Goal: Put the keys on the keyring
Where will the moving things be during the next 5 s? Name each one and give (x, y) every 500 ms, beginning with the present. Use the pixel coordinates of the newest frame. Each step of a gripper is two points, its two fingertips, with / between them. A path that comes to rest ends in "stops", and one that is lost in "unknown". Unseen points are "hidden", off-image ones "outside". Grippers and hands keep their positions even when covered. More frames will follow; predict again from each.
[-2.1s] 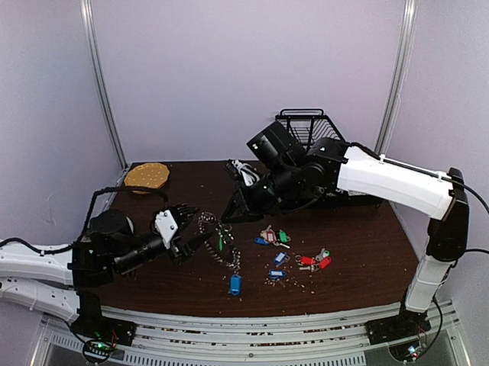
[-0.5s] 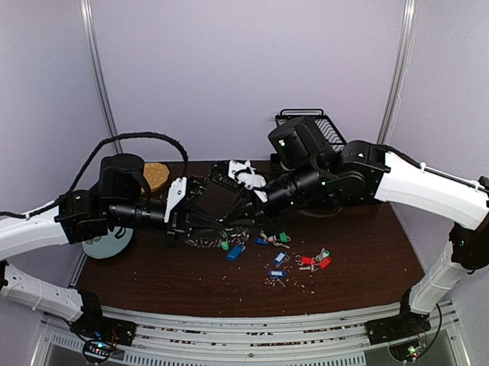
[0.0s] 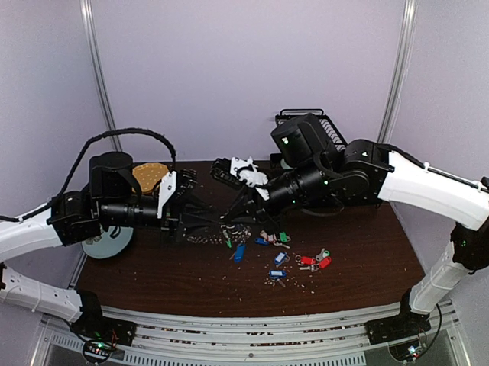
large metal keyring disc with small rings: (219, 233) (219, 233) (219, 230) (216, 224) (216, 223) (216, 223) (218, 224) stops
key with green tag: (228, 241) (224, 239) (226, 238) (221, 231) (221, 230) (220, 228) (220, 230) (221, 236) (220, 237) (220, 235) (220, 233)
key with blue tag: (238, 252) (244, 250) (239, 247) (240, 230) (252, 222) (249, 224) (250, 228) (253, 232) stops
left gripper: (218, 213)/(219, 223) (223, 219)/(223, 223) (223, 217)/(223, 221) (216, 212)/(216, 215) (214, 208)/(214, 212) (213, 207)/(213, 210) (213, 208)/(213, 212) (214, 213)/(214, 216) stops
right gripper: (222, 219)/(224, 222) (222, 218)/(225, 221) (225, 214)/(227, 218) (235, 193)/(234, 203) (224, 197)/(224, 205) (215, 202)/(217, 208) (216, 200)/(218, 207) (225, 193)/(224, 202) (217, 198)/(217, 206) stops

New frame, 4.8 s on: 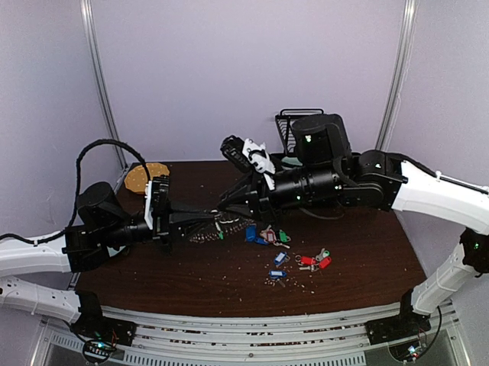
large metal keyring disc with small rings: (220, 226) (221, 228) (221, 229) (221, 228) (221, 228) (221, 229) (220, 230) (218, 229) (218, 217) (217, 214) (217, 212)
key with green tag: (220, 232) (221, 234) (220, 235) (221, 236) (223, 238) (224, 238) (223, 237) (221, 234) (217, 221) (212, 211) (210, 207)
key with blue tag: (251, 233) (251, 236) (250, 236) (249, 235) (250, 237) (252, 239) (250, 241) (247, 244) (245, 248) (243, 244) (241, 245)
left gripper: (215, 215)/(215, 218) (217, 217)/(217, 220) (217, 217)/(217, 220) (218, 216)/(218, 219) (219, 216)/(219, 219) (219, 216)/(219, 219) (213, 209)/(217, 219) (205, 201)/(215, 219) (205, 209)/(215, 227) (208, 206)/(214, 216) (208, 204)/(212, 210)
right gripper: (219, 197)/(217, 207) (217, 208)/(217, 215) (214, 213)/(216, 217) (215, 212)/(218, 215) (219, 212)/(222, 216) (218, 213)/(221, 216) (217, 212)/(220, 215) (215, 210)/(218, 213) (214, 198)/(217, 202) stops

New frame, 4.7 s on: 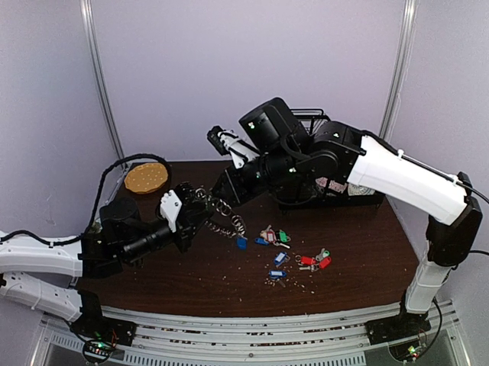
large metal keyring disc with small rings: (217, 213) (217, 212) (221, 216) (232, 234) (241, 251) (242, 254) (249, 252) (233, 226) (220, 195) (213, 180) (212, 177)
key with green tag: (210, 207) (210, 207) (211, 213) (218, 231) (232, 251) (246, 259) (250, 256) (235, 237) (227, 208) (217, 189) (217, 190)
key with blue tag: (241, 242) (241, 247) (243, 254) (251, 268) (263, 279) (275, 279) (272, 278) (252, 238) (244, 204) (241, 186) (237, 181)
left gripper: (209, 204)/(213, 210) (207, 205)/(211, 210) (209, 210)/(212, 215) (210, 218)/(216, 231) (208, 220)/(216, 248) (211, 224)/(217, 258) (225, 244)/(226, 250) (209, 225)/(209, 228) (198, 199)/(200, 203) (191, 188)/(194, 192) (191, 185)/(193, 189)
right gripper: (210, 193)/(213, 197) (215, 198)/(218, 202) (221, 207)/(223, 211) (232, 225)/(235, 229) (245, 240)/(248, 243) (247, 239)/(250, 242) (249, 237)/(252, 240) (238, 219)/(241, 223) (253, 216)/(253, 221) (242, 183)/(238, 194) (225, 161)/(220, 173)

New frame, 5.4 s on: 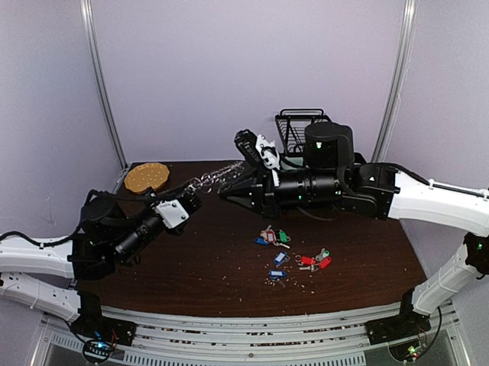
large metal keyring disc with small rings: (216, 177) (210, 172) (209, 175) (214, 188) (210, 189) (208, 186) (208, 186) (210, 192) (219, 206) (229, 222) (226, 239)
key with green tag: hidden (218, 197) (214, 201) (210, 207) (194, 211) (196, 212) (198, 211) (202, 217) (217, 225) (234, 236) (235, 251)
key with blue tag: hidden (231, 175) (237, 181) (251, 198) (245, 200) (241, 196) (242, 195) (246, 203) (248, 211) (250, 212) hidden
left gripper: (193, 181)/(195, 185) (186, 177)/(189, 181) (183, 181)/(185, 186) (186, 196)/(188, 200) (183, 200)/(185, 203) (181, 198)/(182, 202) (179, 199)/(181, 203) (182, 203)/(183, 207) (190, 206)/(194, 224) (200, 204)/(208, 241) (210, 211)/(216, 236)
right gripper: (219, 191)/(219, 196) (238, 201)/(235, 211) (254, 175)/(250, 186) (258, 176)/(257, 188) (240, 192)/(240, 198) (233, 184)/(233, 189) (228, 178)/(228, 183) (229, 182)/(230, 186) (239, 189)/(239, 193) (242, 195)/(243, 199) (239, 207)/(240, 211)

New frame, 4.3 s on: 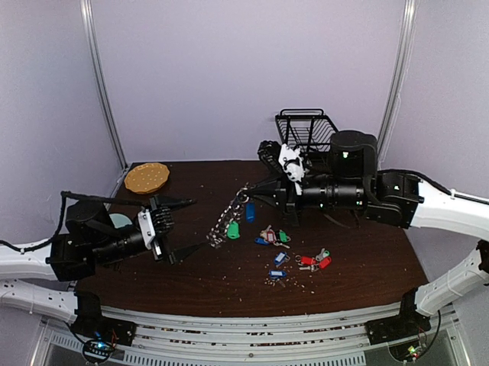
large metal keyring disc with small rings: (230, 216) (227, 232) (224, 248) (224, 234) (236, 225) (244, 229) (238, 241) (243, 252) (240, 252) (237, 251) (232, 250)
key with green tag: (233, 230) (235, 245) (237, 260) (230, 246) (224, 232) (222, 241) (234, 255) (231, 269) stops
key with blue tag: (250, 212) hidden hidden hidden (267, 240) (276, 229) hidden (276, 245) (270, 245) (265, 245) (261, 245)
left gripper: (196, 201)/(206, 243) (206, 208)/(213, 238) (216, 215)/(220, 233) (212, 206)/(219, 225) (221, 196)/(231, 216) (231, 208)/(235, 218) (219, 203)/(222, 225) (222, 212)/(227, 225) (227, 219)/(230, 228) (232, 225)/(233, 230) (230, 225)/(230, 228)
right gripper: (243, 190)/(244, 194) (240, 202)/(241, 206) (238, 214)/(238, 218) (237, 203)/(238, 207) (239, 195)/(241, 199) (236, 202)/(237, 206) (240, 212)/(241, 216) (241, 224)/(241, 228) (239, 225)/(240, 229) (238, 227)/(239, 230) (239, 221)/(240, 228)

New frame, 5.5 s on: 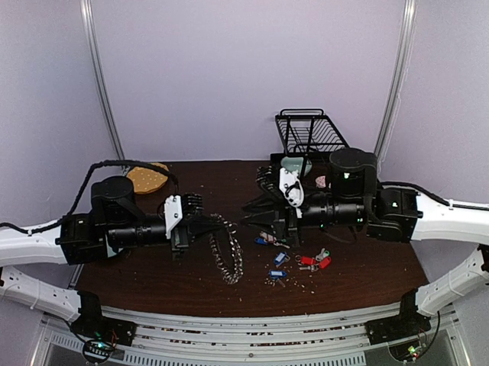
large metal keyring disc with small rings: (227, 249) (227, 250) (226, 251) (228, 250) (233, 258) (231, 253) (232, 247) (234, 250) stops
key with green tag: hidden hidden (229, 265) (235, 266) (244, 269) (238, 264) (246, 258) (241, 262) stops
right gripper: (241, 207)/(241, 221) (235, 212)/(236, 225) (228, 216)/(231, 228) (227, 223)/(228, 227) (232, 225)/(233, 229) (233, 220)/(233, 224) stops

